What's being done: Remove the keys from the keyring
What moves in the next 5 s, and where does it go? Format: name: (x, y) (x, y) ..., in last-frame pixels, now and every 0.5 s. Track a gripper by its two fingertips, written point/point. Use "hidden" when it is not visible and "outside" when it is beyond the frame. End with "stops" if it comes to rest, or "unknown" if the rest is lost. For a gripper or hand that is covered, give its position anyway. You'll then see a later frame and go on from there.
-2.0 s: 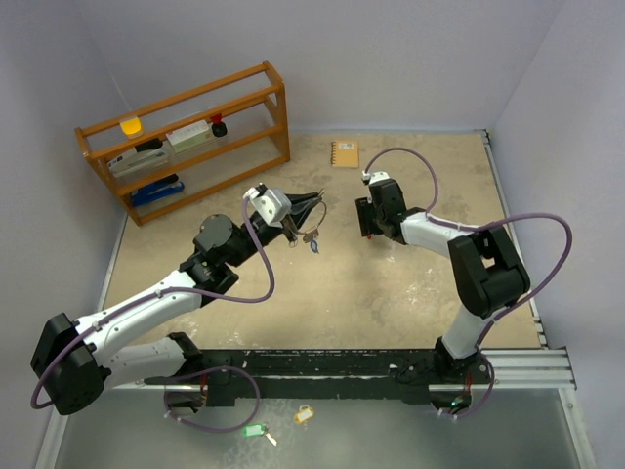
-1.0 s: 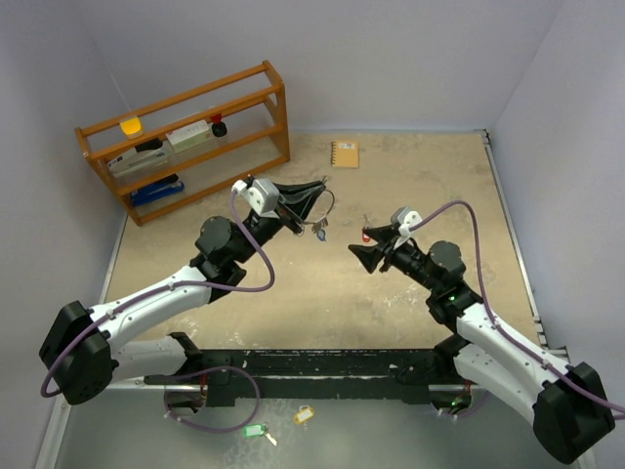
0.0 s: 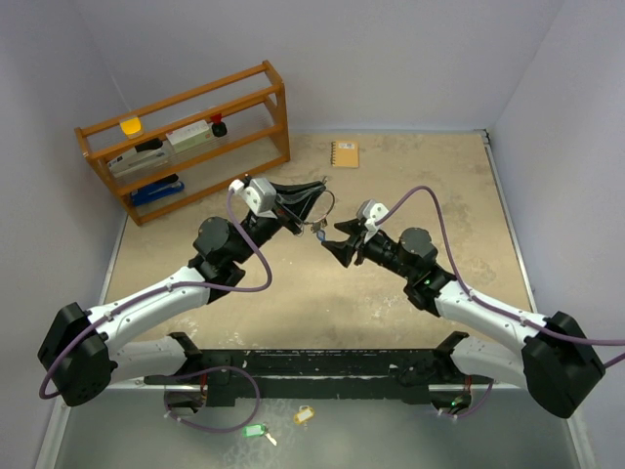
large metal keyring: (317, 208) (317, 208) (315, 208) (307, 205) (321, 205) (332, 209) (344, 211) (340, 221) (333, 219) (329, 219) (327, 219)
key with blue tag: (320, 234) (320, 233) (323, 227) (331, 219) (341, 197) (341, 191) hidden hidden hidden hidden hidden
robot's left gripper: (323, 183)/(324, 185) (323, 183)/(324, 185) (321, 182)/(322, 184) (301, 173)/(310, 179) (309, 188)/(318, 194) (315, 195)/(318, 198) (318, 194)/(323, 198) (324, 188)/(333, 199) (323, 188)/(337, 207) (314, 182)/(332, 202) (318, 183)/(339, 205)
robot's right gripper: (321, 241)/(332, 225) (313, 237)/(323, 222) (316, 230)/(316, 229) (332, 221)/(332, 220) (343, 207)/(343, 207) (348, 180)/(348, 180) (350, 185)/(350, 184) (347, 187)/(347, 187) (349, 185)/(349, 185) (344, 189)/(344, 188) (342, 190)/(343, 190)

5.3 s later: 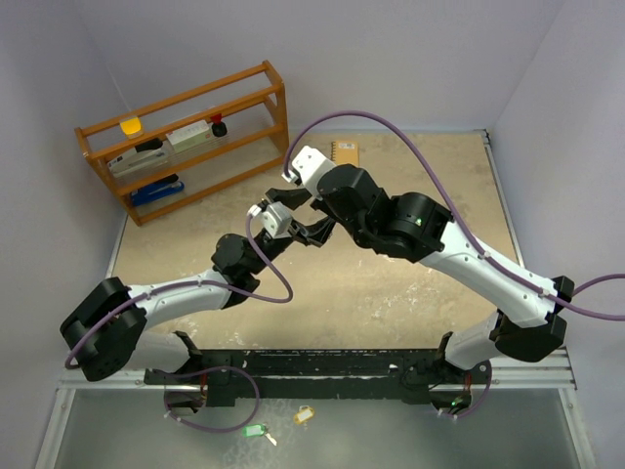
robot's left gripper: (323, 186)/(343, 209) (323, 185)/(344, 206) (327, 187)/(340, 200) (329, 189)/(339, 198) (331, 191)/(338, 198) (331, 194)/(336, 199) (330, 193)/(335, 198) (330, 193)/(336, 198) (332, 194)/(335, 197) (332, 195)/(333, 197) (328, 192)/(329, 193)

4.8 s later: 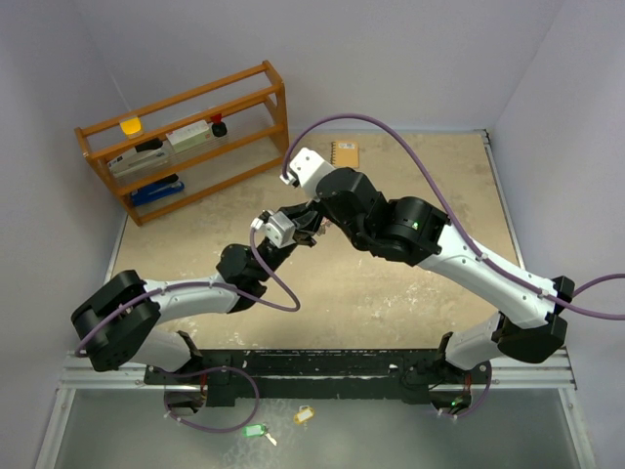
large metal keyring: (315, 220) (312, 218) (309, 217) (308, 217) (308, 218) (307, 218) (306, 218) (304, 217) (300, 216) (295, 216) (288, 214)
robot's left gripper: (331, 195)/(332, 196) (323, 190)/(325, 191) (319, 188)/(320, 190) (317, 190)/(319, 191) (316, 193)/(318, 194) (316, 193)/(317, 194) (314, 192)/(315, 193) (312, 190)/(313, 191) (305, 190)/(307, 191) (303, 193)/(305, 194) (286, 194)/(287, 195)
robot's right gripper: (338, 191)/(338, 191) (340, 194)/(340, 194) (337, 191)/(337, 191) (336, 191)/(336, 191) (334, 192)/(334, 191) (333, 191)/(333, 191) (331, 191)/(332, 191) (331, 196)/(331, 196) (319, 200)/(319, 200) (312, 203)/(313, 202) (302, 202)/(303, 202)

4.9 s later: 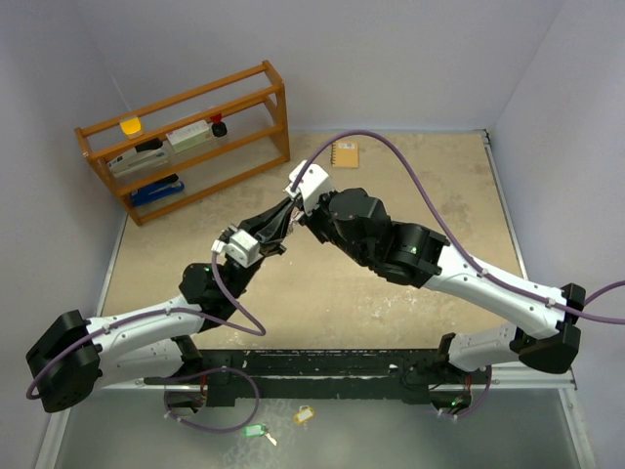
large metal keyring: (291, 215) (279, 212) (323, 217) (315, 206) (321, 214) (320, 214) (328, 218) (321, 217) stops
robot's left gripper: (292, 194)/(293, 195) (258, 185)/(259, 186) (255, 181)/(256, 182) (295, 189)/(308, 200) (317, 201)/(330, 216) (316, 192)/(330, 206) (320, 189)/(335, 203) (325, 191)/(335, 199) (329, 192)/(336, 199) stops
robot's right gripper: (307, 203)/(307, 202) (319, 204)/(320, 204) (338, 195)/(338, 195) stops

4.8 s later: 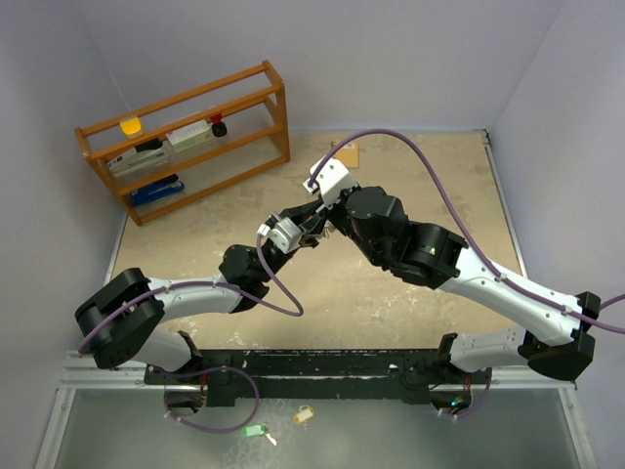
large metal keyring: (319, 221) (318, 222) (314, 216) (309, 211) (304, 209) (298, 207) (290, 208) (285, 208) (286, 205) (287, 197) (288, 195)
robot's left gripper: (333, 194)/(336, 197) (333, 195)/(335, 197) (325, 188)/(327, 189) (320, 181)/(323, 182) (313, 179)/(315, 180) (303, 179)/(306, 180) (288, 180)/(290, 181) (284, 184)/(286, 186) (282, 183)/(284, 184) (287, 185)/(289, 187) (274, 171)/(276, 172)
robot's right gripper: (334, 192)/(334, 192) (334, 193)/(334, 192) (333, 194)/(333, 194) (328, 196)/(328, 196) (321, 198)/(321, 197) (311, 201)/(312, 201) (297, 205)/(297, 205) (293, 209)/(293, 208) (303, 203)/(304, 203) (319, 199)/(319, 199) (326, 200)/(326, 200)

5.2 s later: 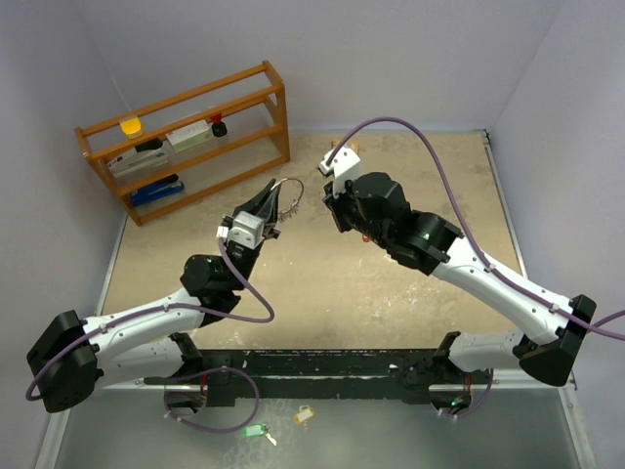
large metal keyring: (288, 197) hidden (319, 224) (322, 224) (317, 216) (327, 229) (327, 228) (315, 221) stops
robot's left gripper: (275, 178)/(277, 179) (272, 198)/(287, 207) (285, 193)/(304, 204) (290, 191)/(313, 207) (305, 197)/(327, 216) (313, 196)/(333, 215) (320, 195)/(337, 213) (323, 195)/(334, 206) (325, 196)/(332, 202) stops
robot's right gripper: (330, 199)/(330, 199) (341, 170)/(342, 169) (341, 195)/(341, 195) (341, 197)/(341, 197) (338, 196)/(338, 196) (337, 197)/(337, 197) stops

